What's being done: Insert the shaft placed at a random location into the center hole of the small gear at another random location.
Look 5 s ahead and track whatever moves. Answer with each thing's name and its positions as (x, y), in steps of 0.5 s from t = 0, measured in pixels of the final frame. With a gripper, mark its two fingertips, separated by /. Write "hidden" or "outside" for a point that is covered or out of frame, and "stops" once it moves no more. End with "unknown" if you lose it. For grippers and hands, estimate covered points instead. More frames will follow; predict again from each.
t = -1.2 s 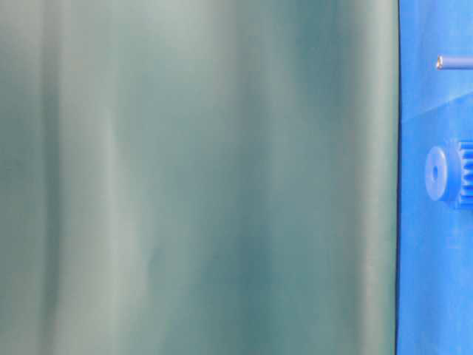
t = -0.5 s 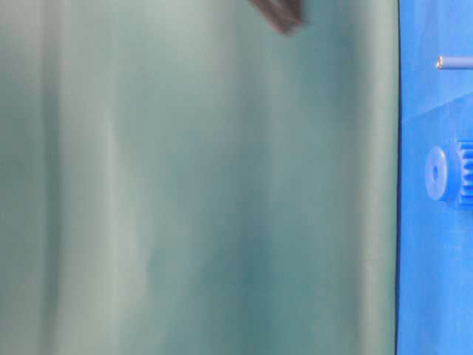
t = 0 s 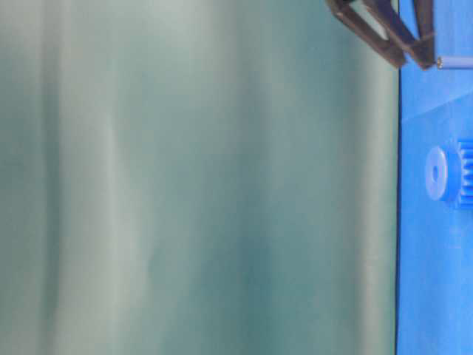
light blue shaft: (466, 63) (466, 63) (439, 64) (406, 65) (387, 78) (385, 163) (388, 181) (404, 181) (404, 180) (391, 180) (385, 181)
black robot gripper: (428, 66)/(400, 65) (453, 72)/(432, 71) (427, 75)/(413, 73) (387, 76)/(382, 74) (369, 90)/(365, 88) (369, 175)/(365, 173) (373, 194)/(370, 192) (389, 195)/(385, 192) (390, 195)/(385, 192) (376, 193)/(372, 191) (370, 194)/(366, 192)

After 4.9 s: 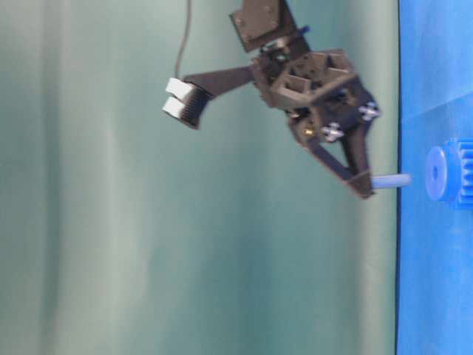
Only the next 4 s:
light blue shaft: (382, 182) (394, 179) (406, 176) (416, 176) (428, 175) (446, 173) (454, 175) (456, 177) (457, 179)
black robot gripper: (367, 195)/(364, 192) (378, 192)/(375, 190) (389, 191)/(386, 189) (399, 190)/(396, 188) (411, 190)/(407, 188) (427, 188)/(423, 186) (436, 188)/(417, 179) (389, 190)/(372, 177) (344, 192)/(330, 176)

